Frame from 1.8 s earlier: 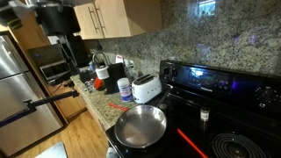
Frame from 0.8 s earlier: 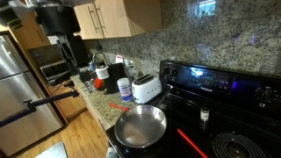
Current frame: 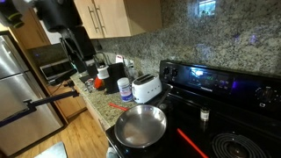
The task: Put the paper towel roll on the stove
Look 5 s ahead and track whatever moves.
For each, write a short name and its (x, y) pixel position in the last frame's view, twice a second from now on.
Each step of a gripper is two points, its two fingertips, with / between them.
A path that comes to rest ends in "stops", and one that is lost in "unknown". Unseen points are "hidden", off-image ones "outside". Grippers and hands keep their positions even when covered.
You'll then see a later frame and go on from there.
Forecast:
gripper: (94, 75)/(84, 72) (85, 29)/(77, 37) outside outside outside outside outside outside outside outside outside

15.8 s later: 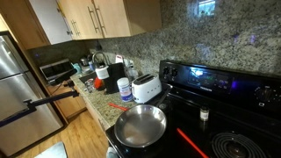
wrapped paper towel roll: hidden hidden hidden hidden hidden (57, 2) (61, 5) (69, 10) (85, 16) (101, 15) (129, 8)

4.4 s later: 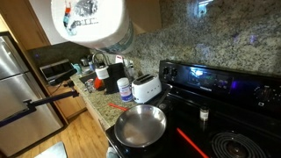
wrapped paper towel roll: (94, 17) (126, 8) (132, 10) (147, 20) (184, 44) (209, 61) (216, 61) (218, 71) (224, 100) (242, 114) (263, 134)
gripper: (121, 0)/(120, 0) outside outside (174, 2)/(174, 2) (220, 31)/(220, 31) (245, 49)/(244, 49) (250, 50)/(250, 50) (248, 51)/(248, 51) (248, 91)/(248, 91) (267, 103)/(266, 103) outside

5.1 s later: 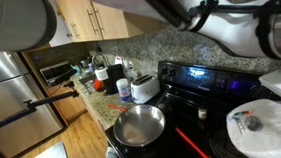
wrapped paper towel roll: (266, 137) (260, 131) (248, 127) (246, 129) (249, 131) (250, 132) (251, 135) (247, 139) (245, 141) hidden hidden
gripper: outside outside outside outside outside outside outside outside outside outside outside/(273, 128)

